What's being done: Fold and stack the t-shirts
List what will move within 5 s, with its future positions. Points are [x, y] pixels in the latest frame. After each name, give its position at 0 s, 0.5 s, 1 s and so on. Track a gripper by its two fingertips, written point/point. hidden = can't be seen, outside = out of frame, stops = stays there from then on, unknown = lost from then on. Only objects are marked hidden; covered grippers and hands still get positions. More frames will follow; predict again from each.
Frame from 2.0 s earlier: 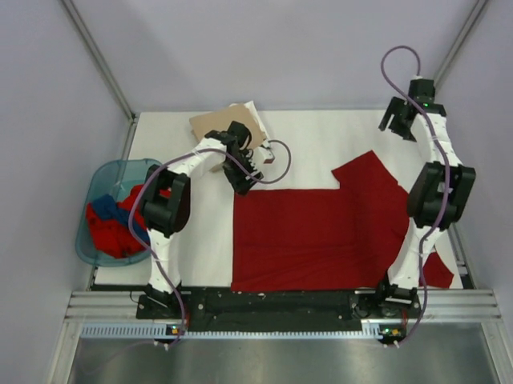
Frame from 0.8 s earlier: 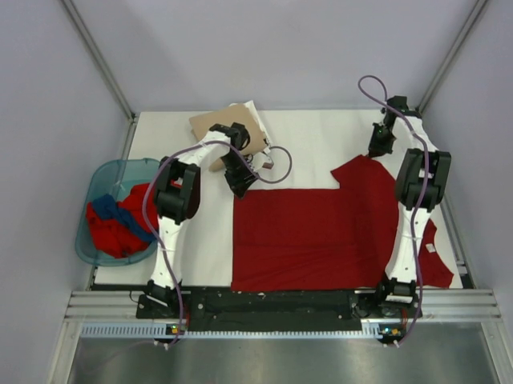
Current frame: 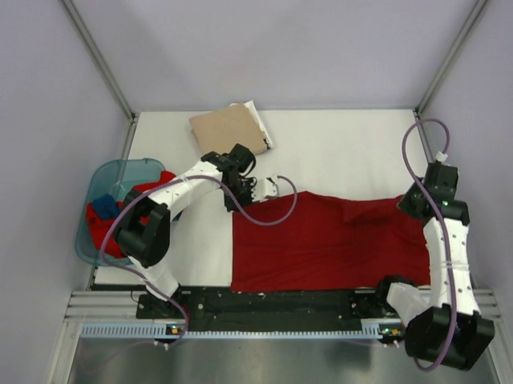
dark red t-shirt: [331, 243] [329, 250] [329, 252] [329, 252] [328, 251] [324, 242] [320, 221] stops
robot's left gripper: [239, 211]/[239, 211] [234, 225]/[234, 225] [232, 222]/[232, 222] [229, 223]/[227, 238] [238, 207]/[238, 209] [234, 233]/[235, 235] [230, 228]/[234, 238] [237, 216]/[240, 227] [236, 216]/[240, 227] [238, 210]/[242, 222] [229, 223]/[233, 236]
robot's right gripper: [403, 206]/[403, 206] [425, 221]/[426, 221] [421, 243]/[422, 244] [437, 254]/[440, 281] [416, 226]/[418, 229] [394, 202]/[395, 202] [365, 160]/[376, 166] [344, 178]/[346, 179] [352, 216]/[353, 216] [370, 202]/[372, 203] [398, 219]/[399, 221]

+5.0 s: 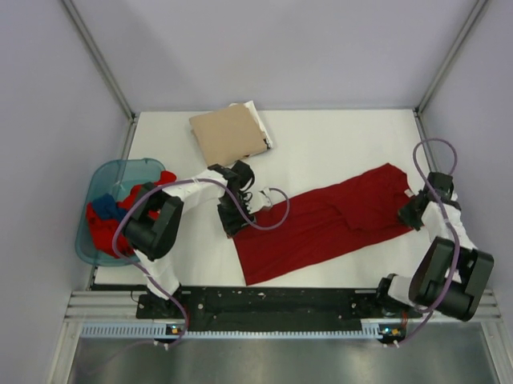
dark red t-shirt: [322, 223] [324, 218] [327, 211] [331, 205] [331, 205] [331, 205] [331, 205] [336, 196] [345, 184] [347, 183] [349, 182]
robot's left gripper: [229, 223]/[233, 237] [228, 223]/[231, 234] [231, 240]/[231, 251] [239, 223]/[237, 240] [248, 227]/[237, 245] [248, 231]/[237, 246] [239, 239]/[239, 239] [258, 211]/[258, 211] [297, 176]/[297, 176] [314, 165]/[314, 165] [322, 158]/[322, 158]
robot's right gripper: [400, 219]/[402, 221] [391, 175]/[400, 181] [365, 152]/[366, 152] [347, 128]/[369, 135] [293, 176]/[316, 157] [282, 284]/[282, 255] [280, 282]/[278, 269] [294, 241]/[294, 240] [335, 198]/[335, 197] [355, 198]/[356, 198] [364, 192]/[365, 192]

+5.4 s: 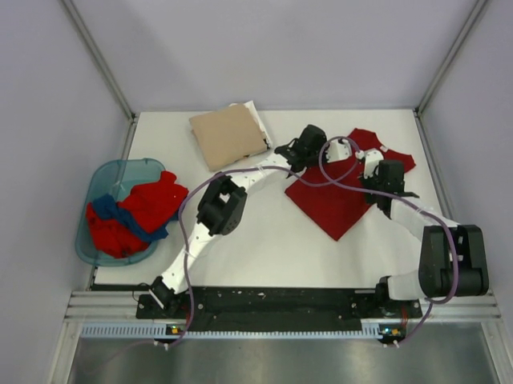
dark red t-shirt: [350, 181] [350, 181] [350, 181] [337, 179] [319, 175] stops
robot's left gripper: [319, 154]/[319, 154] [314, 123]/[323, 142] [293, 162]/[295, 179] [275, 202]/[276, 216] [270, 168]/[278, 179] [283, 176]/[294, 185] [287, 176]/[294, 182] [298, 181]/[298, 181] [304, 166]/[304, 166] [287, 176]/[287, 176] [291, 177]/[291, 177]
robot's right gripper: [367, 192]/[368, 191] [377, 175]/[398, 176] [392, 171]/[402, 179] [353, 148]/[355, 150] [340, 138]/[355, 147] [346, 172]/[361, 178] [347, 179]/[349, 180] [350, 174]/[351, 174] [348, 172]/[350, 172] [348, 175]/[354, 177] [348, 170]/[349, 170]

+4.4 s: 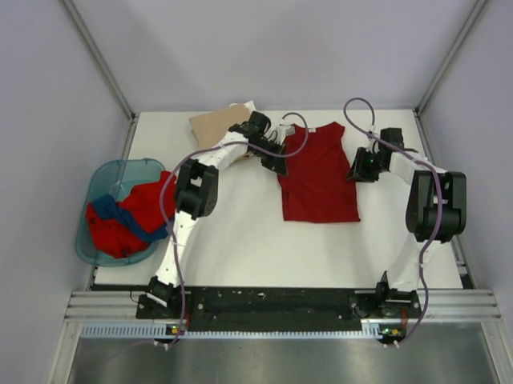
dark red t-shirt: [317, 174] [317, 174] [317, 174] [317, 174] [317, 174] [317, 174] [317, 174] [311, 187] [300, 212] [298, 211] [299, 206]
robot's left gripper: [288, 175]/[288, 175] [288, 177]/[288, 177] [303, 170]/[303, 170] [287, 172]/[288, 173] [281, 153]/[292, 165] [296, 208]/[290, 232] [292, 213]/[290, 221] [275, 218]/[275, 218] [265, 230]/[265, 230] [264, 185]/[264, 185] [270, 168]/[274, 172]
robot's right gripper: [346, 178]/[352, 180] [348, 169]/[349, 170] [346, 161]/[347, 161] [346, 166]/[347, 166] [356, 156]/[368, 157] [351, 216]/[359, 199] [350, 220]/[351, 211] [345, 228]/[345, 227] [344, 240]/[344, 239] [333, 198]/[333, 197] [340, 193]/[342, 190]

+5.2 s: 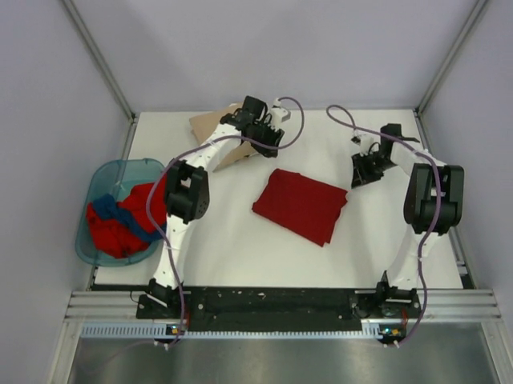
dark red t-shirt: [300, 206] [300, 204] [300, 198] [303, 189] [298, 185] [293, 181] [277, 157] [259, 128] [238, 122] [233, 126] [233, 127]
robot's left gripper: [270, 150]/[276, 156] [283, 174]/[284, 175] [278, 165]/[281, 167] [259, 155]/[272, 159] [266, 181]/[278, 181] [268, 179]/[268, 179] [248, 155]/[248, 155] [233, 139]/[233, 139] [208, 129]/[208, 129] [200, 127]/[200, 127] [180, 119]/[192, 117]
robot's right gripper: [352, 187]/[357, 185] [340, 195]/[347, 198] [331, 180]/[336, 183] [331, 173]/[346, 179] [323, 176]/[331, 180] [317, 170]/[318, 171] [298, 142]/[299, 142] [278, 106]/[279, 106] [260, 111]/[261, 111] [249, 105]/[250, 105] [247, 87]/[266, 93]

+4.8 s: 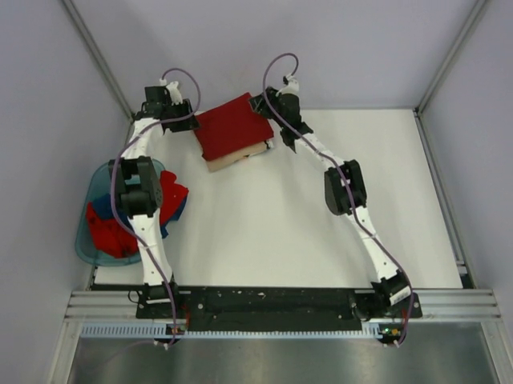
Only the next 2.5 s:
robot's left gripper: [190, 127]/[199, 126] [173, 114]/[186, 113] [194, 138]/[207, 142] [189, 193]/[210, 205] [186, 195]/[208, 202] [185, 195]/[208, 202]
robot's right gripper: [247, 100]/[257, 103] [255, 97]/[276, 100] [289, 121]/[314, 118] [339, 170]/[367, 168] [354, 191]/[383, 192] [355, 185]/[384, 187]

